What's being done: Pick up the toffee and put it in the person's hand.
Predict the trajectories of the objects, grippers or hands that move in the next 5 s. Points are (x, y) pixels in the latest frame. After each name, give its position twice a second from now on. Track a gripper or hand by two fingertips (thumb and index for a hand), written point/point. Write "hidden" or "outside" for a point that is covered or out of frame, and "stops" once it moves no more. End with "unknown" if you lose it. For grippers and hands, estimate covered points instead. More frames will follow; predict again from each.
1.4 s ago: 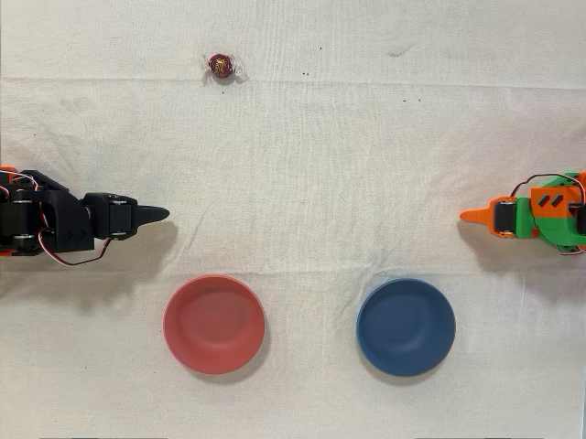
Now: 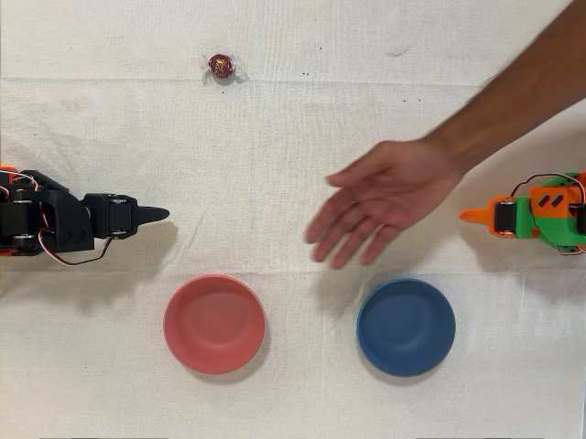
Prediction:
person's hand: (327, 179)/(308, 240) (316, 177)/(298, 241) (306, 176)/(289, 242) (296, 174)/(280, 243) (303, 175)/(287, 240) (306, 173)/(291, 238) (308, 168)/(295, 235) (301, 161)/(289, 228) (296, 156)/(283, 223) (293, 150)/(282, 217) (292, 150)/(281, 216)
gripper: (163, 212)/(163, 212) (166, 211)/(169, 212) (161, 205)/(171, 209) (185, 194)/(201, 199) (216, 179)/(237, 182) (241, 153)/(266, 153) (230, 113)/(259, 104) (214, 92)/(245, 78) (215, 77)/(245, 61) (213, 68)/(242, 52) (207, 75)/(235, 61)

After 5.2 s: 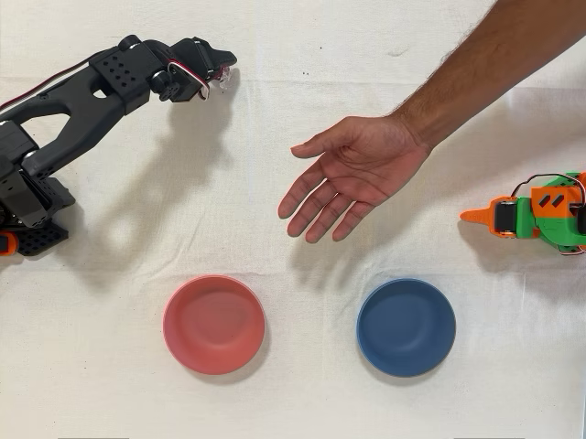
red wrapped toffee: (217, 68) (217, 68) (217, 69) (220, 73) (227, 78) (245, 86) (268, 116) (293, 155) (315, 159) (331, 162) (345, 185)
person's hand: (292, 150)/(281, 216) (291, 150)/(280, 215) (289, 150)/(279, 215) (286, 151)/(276, 216) (288, 155)/(278, 220) (293, 155)/(283, 220) (296, 146)/(287, 219) (291, 143)/(284, 218) (283, 136)/(275, 216) (276, 129)/(267, 211) (278, 127)/(268, 211)
gripper: (207, 76)/(233, 63) (208, 75)/(231, 65) (210, 73)/(229, 65) (216, 78)/(234, 72) (220, 78)/(237, 72) (239, 85)/(256, 79) (265, 114)/(282, 112) (292, 155)/(309, 155) (315, 161)/(331, 162) (335, 163)/(349, 166) (336, 162)/(354, 165)

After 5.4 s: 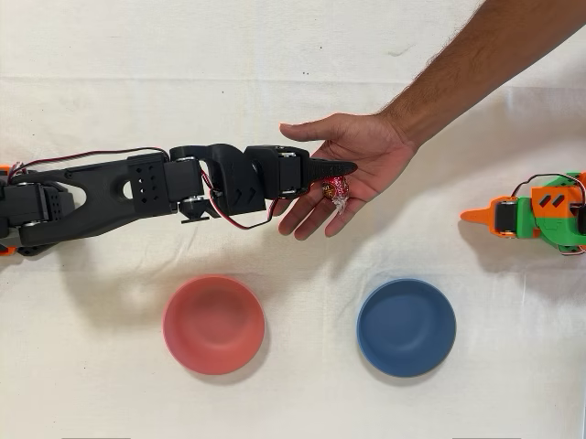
person's hand: (281, 128)/(272, 214) (288, 139)/(294, 213) outside outside outside outside outside outside outside outside outside
gripper: (335, 162)/(356, 166) (305, 168)/(326, 169) (237, 202)/(254, 205) (182, 229)/(183, 229) (156, 226)/(156, 226) (155, 221)/(155, 221) (154, 216)/(154, 216) stops

